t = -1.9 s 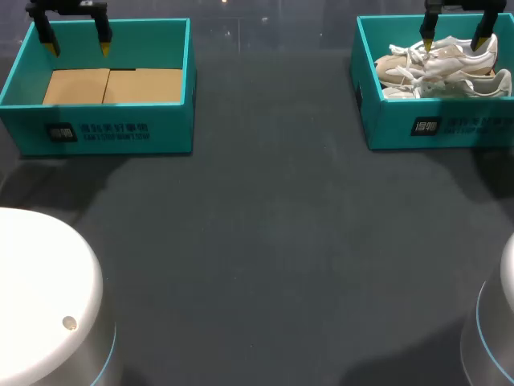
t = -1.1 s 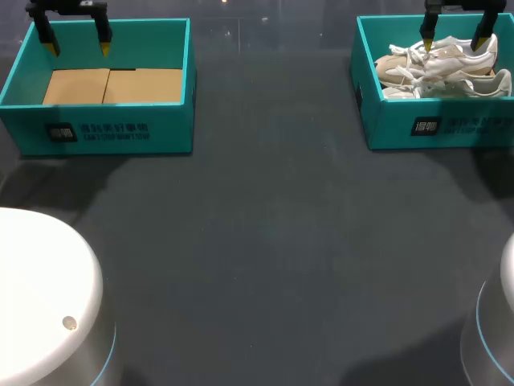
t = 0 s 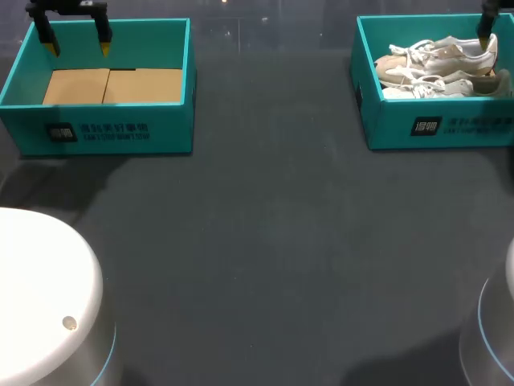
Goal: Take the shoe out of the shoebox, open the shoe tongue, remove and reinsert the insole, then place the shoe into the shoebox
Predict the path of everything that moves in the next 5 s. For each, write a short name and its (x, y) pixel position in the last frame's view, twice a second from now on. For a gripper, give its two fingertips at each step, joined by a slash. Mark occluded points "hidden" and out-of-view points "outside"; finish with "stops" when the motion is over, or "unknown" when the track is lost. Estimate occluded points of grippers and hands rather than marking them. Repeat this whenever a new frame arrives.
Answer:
white sneaker: (447, 93) (447, 93) (447, 93) (447, 93) (447, 93) (445, 93) (446, 89) (449, 81) (452, 64) (458, 42) (448, 29)
robot's right gripper: (483, 50)/outside (489, 70)/outside (488, 84)/outside (486, 95)/outside (485, 101)/outside (495, 105)/(506, 105) (497, 100)/(506, 100) (509, 86)/outside outside outside outside

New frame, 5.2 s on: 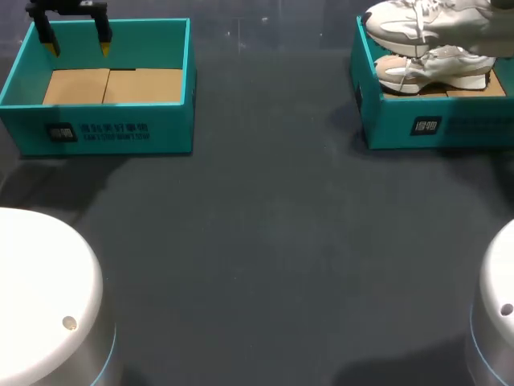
white sneaker: (443, 25) (410, 46) (391, 65) (369, 101) (337, 154) (326, 174) (311, 197) (285, 227) (267, 240) (260, 246) (259, 246)
robot's right gripper: outside (488, 45)/(497, 44) (468, 65)/(476, 65) (466, 78)/(475, 77) (427, 143)/(435, 143) (411, 166)/(420, 166) (394, 201)/(402, 201) (367, 224)/(375, 224) (345, 233)/(352, 233) (336, 242)/(343, 242) (324, 247)/(345, 246)

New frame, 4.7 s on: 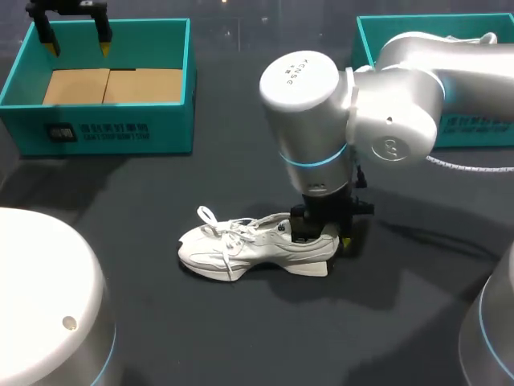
robot's right gripper: (334, 244)/(341, 244) (316, 245)/(349, 245) (313, 223)/(360, 215) (339, 222)/(379, 203) (357, 227)/(383, 203) (385, 235)/(390, 208) (398, 240)/(398, 205) (395, 244)/(399, 208) (374, 257)/(379, 219) (364, 260)/(368, 223) (373, 263)/(375, 228)

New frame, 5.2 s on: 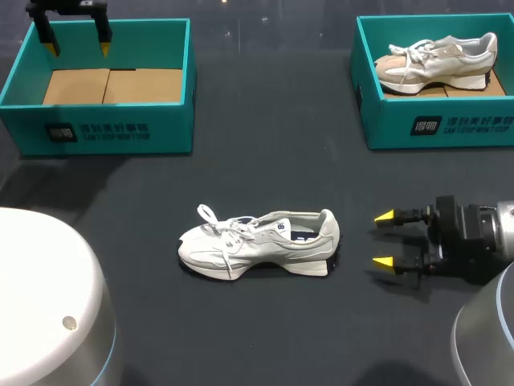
robot's left gripper: (61, 54)/(104, 54) (61, 54)/(104, 54) (61, 54)/(104, 54) (61, 54)/(104, 54) (61, 54)/(104, 54) (61, 54)/(104, 54) (61, 54)/(104, 54) (61, 54)/(104, 54) (61, 54)/(104, 54) (84, 64)/(128, 64) (119, 87)/(163, 90)
robot's right gripper: (374, 263)/(375, 228) (366, 265)/(369, 230) (352, 264)/(356, 230) (340, 259)/(344, 225) (327, 265)/(329, 231) (314, 267)/(315, 232) (304, 267)/(305, 232) (300, 265)/(300, 233) stops

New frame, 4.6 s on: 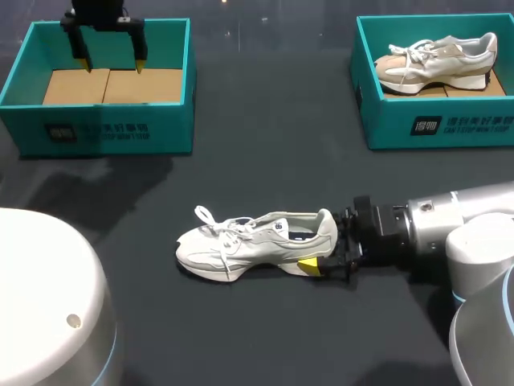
robot's left gripper: (93, 70)/(137, 70) (118, 88)/(163, 90) (141, 109)/(186, 112) (172, 146)/(220, 151) (190, 170)/(239, 175) (209, 183)/(258, 190) (220, 204)/(269, 210) (227, 215)/(274, 219) (237, 221)/(283, 227) (243, 229)/(287, 238) (237, 231)/(279, 242)

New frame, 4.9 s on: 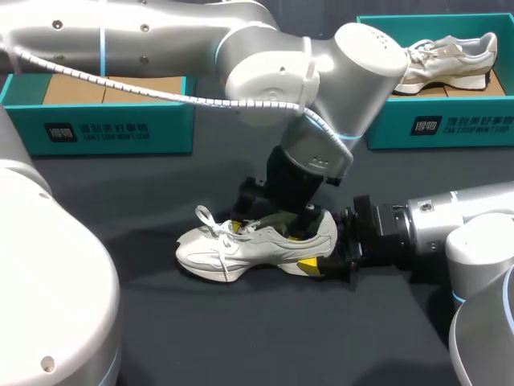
robot's left gripper: (238, 231)/(280, 242) (228, 230)/(270, 242) (225, 227)/(262, 237) (229, 223)/(262, 232) (238, 222)/(281, 232) (245, 227)/(287, 238) (241, 229)/(280, 243) (242, 229)/(267, 238) (242, 223)/(267, 230) (251, 221)/(261, 223) (239, 216)/(241, 216)

